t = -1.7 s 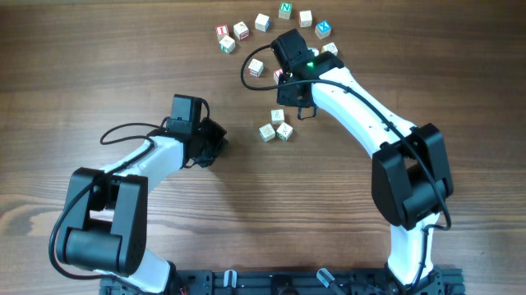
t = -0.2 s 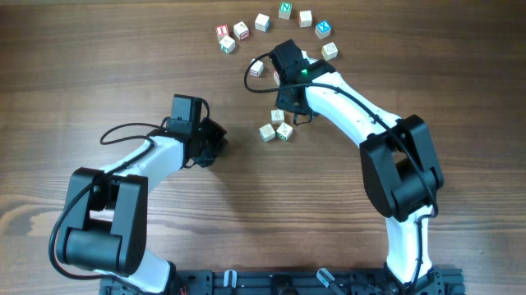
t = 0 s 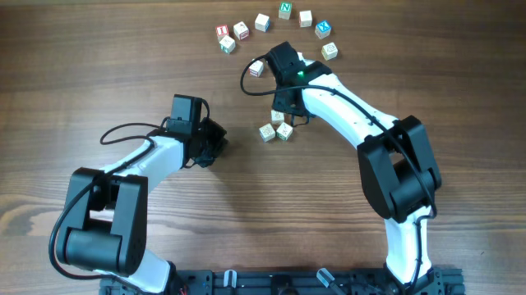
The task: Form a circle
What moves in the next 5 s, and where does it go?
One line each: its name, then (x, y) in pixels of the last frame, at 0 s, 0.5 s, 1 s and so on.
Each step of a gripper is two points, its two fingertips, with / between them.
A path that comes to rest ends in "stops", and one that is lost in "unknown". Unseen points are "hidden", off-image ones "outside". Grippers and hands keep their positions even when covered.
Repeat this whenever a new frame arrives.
robot's right gripper: (295, 105)/(295, 105) (294, 107)/(294, 107) (292, 109)/(292, 109) (291, 111)/(291, 111) (286, 113)/(287, 113) (286, 112)/(287, 112) (292, 100)/(292, 100) (277, 97)/(277, 97) (261, 104)/(261, 104) (265, 112)/(265, 111) (266, 113)/(267, 113)

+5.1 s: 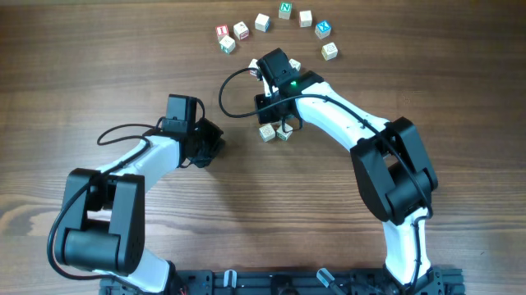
robot's right gripper: (266, 112)/(267, 112) (272, 101)/(272, 101) (293, 103)/(294, 103) (287, 110)/(287, 110) stops

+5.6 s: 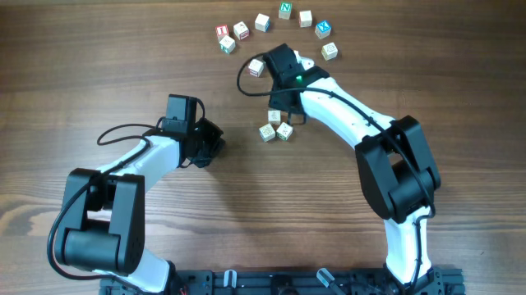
robot's right gripper: (289, 100)/(289, 100) (258, 104)/(259, 104) (262, 111)/(262, 111) (266, 112)/(266, 112) (266, 112)/(267, 112) (265, 109)/(265, 109) (275, 96)/(275, 96) (272, 103)/(272, 103) (269, 107)/(270, 107) stops

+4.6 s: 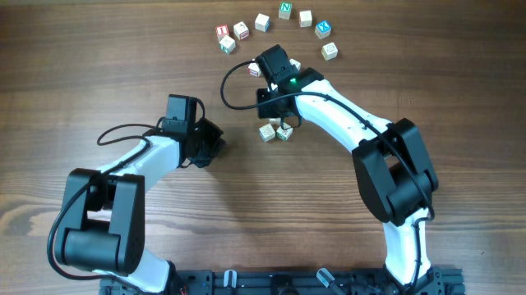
robot's right gripper: (270, 108)/(270, 108) (267, 102)/(267, 102) (306, 129)/(306, 129) (296, 145)/(297, 145) (294, 141)/(295, 141) (294, 137)/(295, 137) (294, 135)/(294, 135) (294, 134)/(295, 134) (294, 132)/(294, 132) (298, 142)/(299, 142) (290, 147)/(290, 147)

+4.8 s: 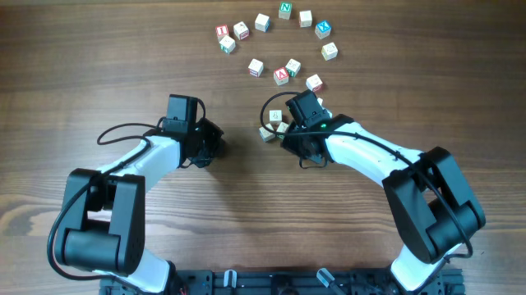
robot's right gripper: (293, 146)/(294, 146) (287, 146)/(287, 146) (286, 143)/(286, 143) (286, 142)/(286, 142) (291, 152)/(291, 152) (294, 138)/(294, 139) (293, 136)/(293, 136) (291, 135)/(291, 135) (291, 142)/(291, 142) (278, 144)/(278, 144) (275, 139)/(275, 139)

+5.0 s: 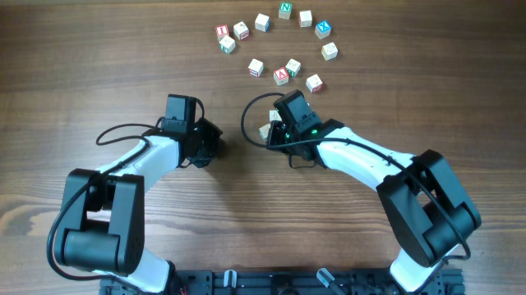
robot's left gripper: (221, 144)/(221, 144) (221, 144)/(221, 144) (222, 144)/(222, 144) (241, 146)/(241, 146) (256, 144)/(256, 144) (256, 138)/(256, 138) (256, 133)/(256, 133) (255, 130)/(256, 129) (260, 129)/(261, 129) (252, 131)/(252, 131) (249, 132)/(249, 132)
robot's right gripper: (275, 139)/(275, 139) (272, 137)/(272, 137) (290, 158)/(290, 158) (323, 146)/(324, 146) (322, 140)/(322, 140) (322, 140)/(322, 140) (322, 139)/(323, 139) (322, 139)/(323, 139) (322, 139)/(323, 139) (322, 139)/(322, 139) (301, 146)/(302, 146)

